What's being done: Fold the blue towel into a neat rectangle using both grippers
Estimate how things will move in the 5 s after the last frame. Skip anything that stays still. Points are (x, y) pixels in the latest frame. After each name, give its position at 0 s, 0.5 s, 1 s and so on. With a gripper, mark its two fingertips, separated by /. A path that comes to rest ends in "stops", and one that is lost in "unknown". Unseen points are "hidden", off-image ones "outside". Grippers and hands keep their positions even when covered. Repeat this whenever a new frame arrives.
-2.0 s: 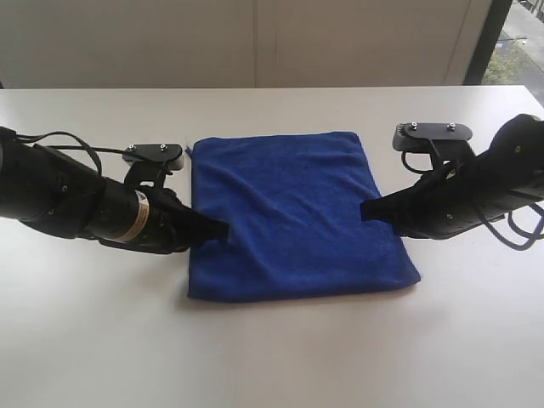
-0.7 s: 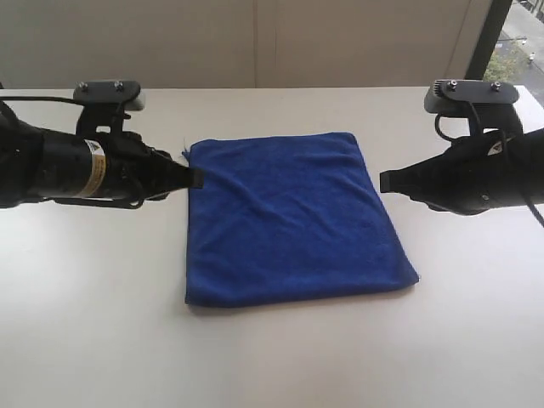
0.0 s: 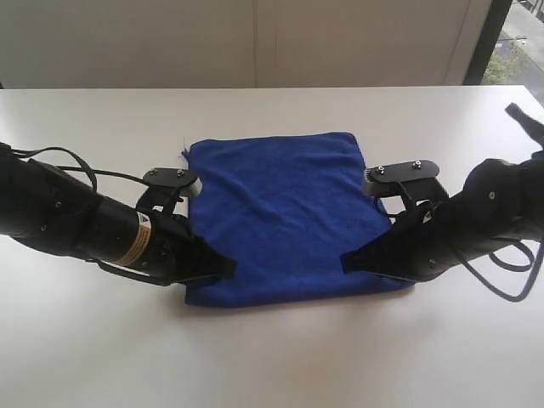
blue towel: (288, 219) (288, 220) (286, 221) (283, 219) (278, 218) stops
robot's left gripper: (220, 271)/(223, 271) (223, 269)/(225, 269) (198, 296)/(201, 296) (188, 287)/(191, 287) (176, 276)/(179, 277) (169, 252)/(197, 253) (190, 212)/(193, 213) (172, 210)/(175, 211) (245, 248)/(247, 249) (7, 123)/(11, 125) (103, 322)/(106, 324)
robot's right gripper: (377, 267)/(377, 267) (381, 274)/(381, 274) (393, 282)/(393, 282) (399, 295)/(399, 295) (384, 308)/(384, 308) (383, 278)/(383, 278) (413, 266)/(413, 266) (396, 277)/(405, 260) (382, 279)/(393, 263) (379, 278)/(391, 263) (378, 275)/(389, 259)

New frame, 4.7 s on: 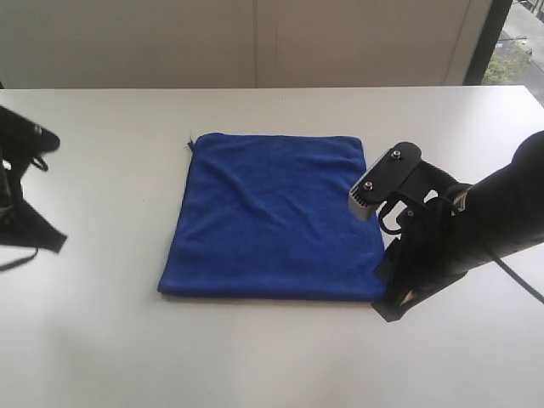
blue towel: (277, 218) (277, 218) (277, 218) (277, 218) (277, 221) (275, 236) (273, 248) (274, 222) (273, 206) (273, 197) (274, 196)
robot's left gripper: outside (157, 298)/(159, 300) (138, 273)/(140, 278) (160, 276)/(163, 307) (171, 282)/(172, 302) (167, 309)/(167, 313) (145, 310)/(146, 315) (174, 193)/(177, 197) (189, 157)/(192, 161) (184, 135)/(186, 138) (194, 143)/(197, 145)
robot's right gripper: (379, 278)/(390, 263) (379, 274)/(387, 257) (377, 303)/(380, 273) (378, 309)/(378, 277) (378, 306)/(377, 288) (390, 316)/(390, 314) (399, 307)/(399, 305) (372, 207)/(373, 206) (362, 168)/(363, 167) (348, 150)/(349, 149) (351, 150)/(352, 149)

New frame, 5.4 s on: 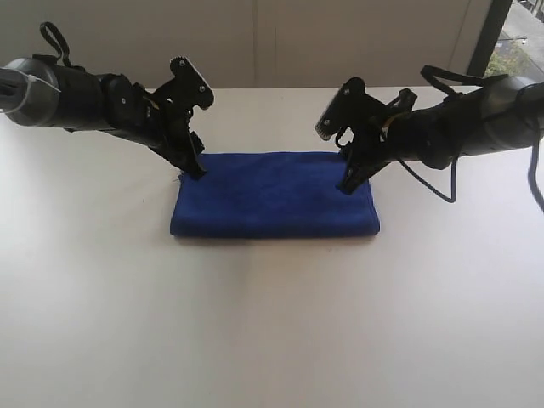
robot's left gripper: (187, 130)/(207, 151) (158, 154)/(160, 155) (49, 203)/(52, 203) outside outside outside stops
robot's right gripper: (341, 157)/(356, 136) (378, 160)/(378, 160) (445, 186)/(445, 186) outside outside outside outside outside outside stops

